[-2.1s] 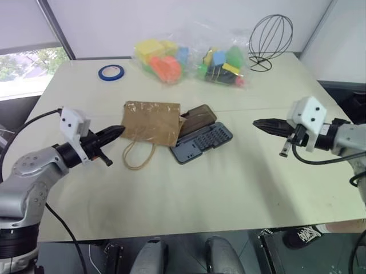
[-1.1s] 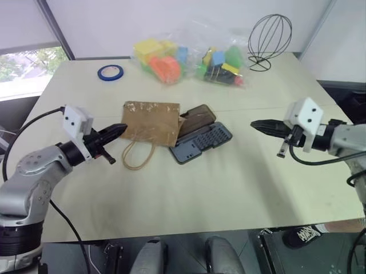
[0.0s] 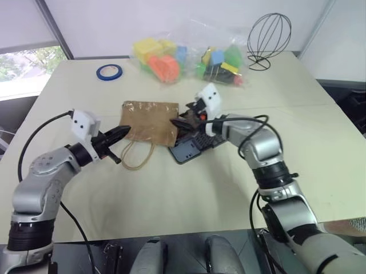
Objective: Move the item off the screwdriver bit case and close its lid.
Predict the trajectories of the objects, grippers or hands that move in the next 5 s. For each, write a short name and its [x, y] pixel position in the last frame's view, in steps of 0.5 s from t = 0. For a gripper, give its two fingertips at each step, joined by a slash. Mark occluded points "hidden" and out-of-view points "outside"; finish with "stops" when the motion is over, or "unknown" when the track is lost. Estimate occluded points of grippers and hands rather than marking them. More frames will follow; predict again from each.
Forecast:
brown paper bag: [150, 124] [144, 125] [163, 115] [199, 98] [234, 82] [332, 120] [331, 131] stops
left gripper: [130, 126]/[130, 128] [129, 130]/[129, 133] [130, 131]/[130, 133] [132, 131]/[133, 133] [135, 131]/[136, 132] [141, 129]/[141, 131] [140, 129]/[140, 131] [142, 130]/[142, 132] [144, 131]/[145, 133] [143, 133]/[143, 135] [140, 135]/[141, 137]
right gripper: [170, 120]/[185, 106] [166, 117]/[179, 113] [180, 113]/[189, 113] [213, 104]/[219, 104] [247, 96]/[249, 96] [326, 126]/[328, 127] [331, 149]/[337, 150] [301, 103]/[317, 108] [228, 92]/[245, 90] [198, 108]/[212, 103] [195, 114]/[206, 109]

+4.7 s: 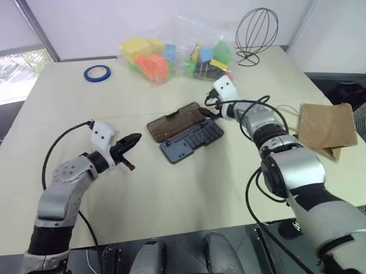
screwdriver bit case with brown lid: [189, 133] [189, 133] [187, 133] [186, 132] [186, 134] [186, 134] [185, 134] [184, 135] [188, 139] [192, 144] [195, 158]
right gripper: [198, 110]/[210, 107] [193, 116]/[204, 110] [197, 116]/[203, 112] [202, 118]/[204, 116] [212, 133]/[213, 131] [212, 138]/[213, 132] [206, 129]/[212, 127] [201, 121]/[210, 122] [203, 121]/[208, 121] [204, 123]/[205, 121] [209, 131]/[210, 131]

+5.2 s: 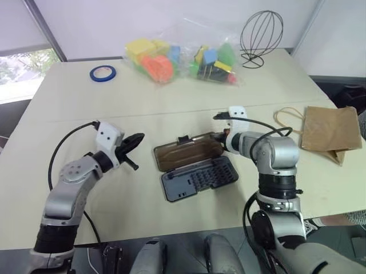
screwdriver bit case with brown lid: [195, 167] [198, 165] [201, 161] stops
left gripper: [144, 134]/[144, 135] [145, 133]/[146, 135] [145, 134]/[146, 135] [146, 134]/[146, 135] [152, 143]/[152, 145] [173, 171]/[173, 174] [176, 173]/[176, 175] stops
right gripper: [210, 136]/[212, 137] [213, 135]/[216, 137] [219, 134]/[222, 138] [219, 132]/[223, 142] [216, 122]/[229, 128] [213, 112]/[231, 112] [207, 128]/[222, 117] [209, 139]/[220, 126] [210, 140]/[221, 128] [212, 135]/[214, 134] [212, 135]/[214, 134]

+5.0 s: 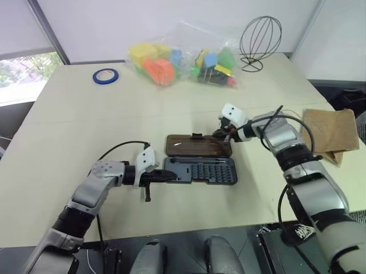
screwdriver bit case with brown lid: [200, 160] [200, 160] [191, 150] [192, 151] [187, 160] [184, 162] [186, 164] [187, 167] [189, 170] [190, 174] [191, 177]
left gripper: [177, 175]/[177, 178] [177, 174]/[177, 176] [175, 175]/[175, 177] [173, 171]/[173, 172] [163, 143]/[163, 144] [148, 124]/[149, 126] [160, 138]/[160, 140] [167, 144]/[167, 146] [174, 151]/[174, 153] [177, 148]/[177, 150] [180, 142]/[180, 144]
right gripper: [212, 135]/[214, 134] [210, 139]/[217, 130] [214, 136]/[216, 134] [215, 136]/[216, 134] [208, 136]/[209, 134] [203, 136]/[203, 134] [215, 136]/[218, 127] [230, 136]/[237, 120] [245, 137]/[256, 113] [231, 141]/[239, 125] [216, 148]/[218, 141]

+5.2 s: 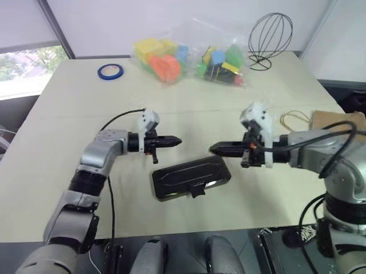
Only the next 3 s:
screwdriver bit case with brown lid: [192, 178] [191, 178] [189, 177] [187, 176] stops
left gripper: [182, 140]/[182, 142] [190, 148]/[190, 150] [190, 154]/[190, 156] [189, 155]/[189, 158] [187, 156]/[187, 158] [180, 157]/[180, 159] [170, 142]/[170, 143]
right gripper: [209, 150]/[210, 148] [194, 187]/[194, 184] [188, 191]/[188, 188] [186, 189]/[186, 187] [185, 188]/[186, 185] [194, 186]/[194, 183] [229, 175]/[229, 172]

